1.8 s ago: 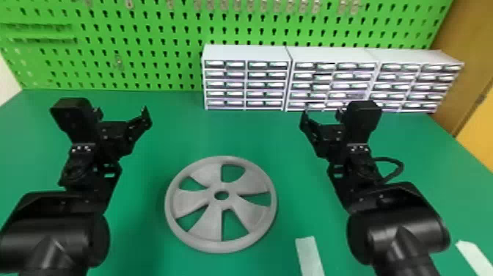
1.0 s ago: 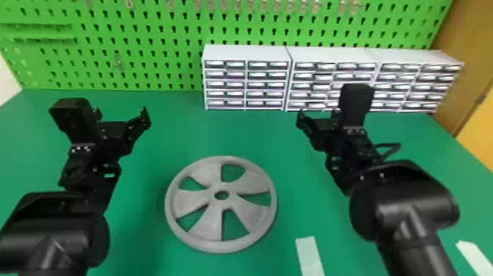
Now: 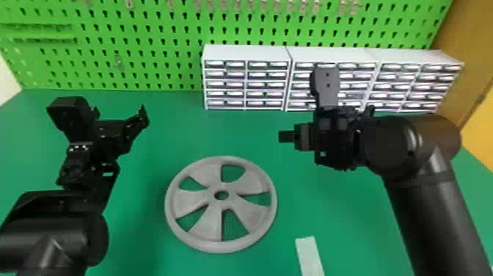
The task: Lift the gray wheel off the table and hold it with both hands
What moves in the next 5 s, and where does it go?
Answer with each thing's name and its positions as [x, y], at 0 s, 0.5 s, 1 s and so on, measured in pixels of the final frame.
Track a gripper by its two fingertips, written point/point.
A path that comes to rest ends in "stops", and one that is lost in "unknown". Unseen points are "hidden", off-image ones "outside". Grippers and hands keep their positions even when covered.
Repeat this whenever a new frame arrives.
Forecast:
robot's left gripper: [102, 106]/[144, 105] [99, 103]/[141, 102] [100, 98]/[143, 98] [101, 95]/[144, 96] [99, 93]/[143, 94] [101, 90]/[144, 92] stops
robot's right gripper: [284, 133]/[313, 132] [272, 148]/[299, 147] [266, 165]/[293, 164] [257, 174]/[283, 172] [256, 181]/[282, 178] [257, 180]/[283, 178] [257, 188]/[282, 185] [259, 192]/[282, 189] [262, 192]/[279, 191] [269, 191]/[274, 191] [270, 191]/[274, 190]

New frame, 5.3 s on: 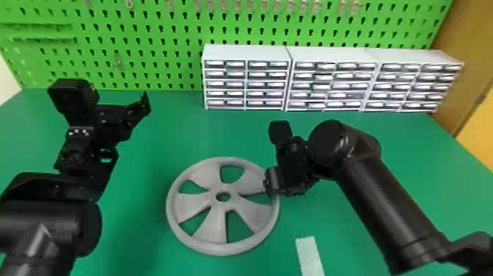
gray five-spoke wheel: [223, 205] [226, 189] [230, 161] [233, 129] [237, 94] [234, 72] [234, 70] stops
robot's left gripper: [102, 90]/[146, 92] [102, 90]/[146, 92] [102, 90]/[146, 92] [101, 91]/[145, 92] [102, 92]/[146, 93] [108, 94]/[151, 95] [114, 100]/[156, 99] [115, 105]/[157, 103] [115, 116]/[157, 113] [135, 126]/[177, 121] [143, 129]/[187, 120]
robot's right gripper: [271, 190]/[275, 189] [275, 176]/[279, 176] [276, 150]/[280, 150] [285, 118]/[289, 118] [291, 88]/[296, 88] [293, 69]/[298, 69] [296, 60]/[301, 60] [297, 62]/[303, 62] stops

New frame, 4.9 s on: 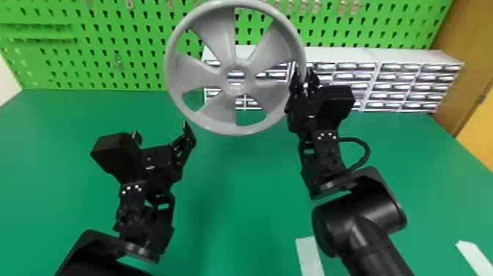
gray five-spoke wheel: [235, 66] [222, 71] [217, 71] [211, 71] stops
robot's left gripper: [143, 130]/[186, 122] [140, 123]/[184, 114] [136, 121]/[179, 110] [130, 116]/[172, 105] [134, 107]/[162, 100] [144, 106]/[168, 100] [153, 103]/[164, 100] [157, 101]/[164, 99] [152, 98]/[158, 96] stops
robot's right gripper: [299, 65]/[304, 65] [288, 70]/[293, 70] [283, 70]/[288, 70] [278, 69]/[284, 69] stops

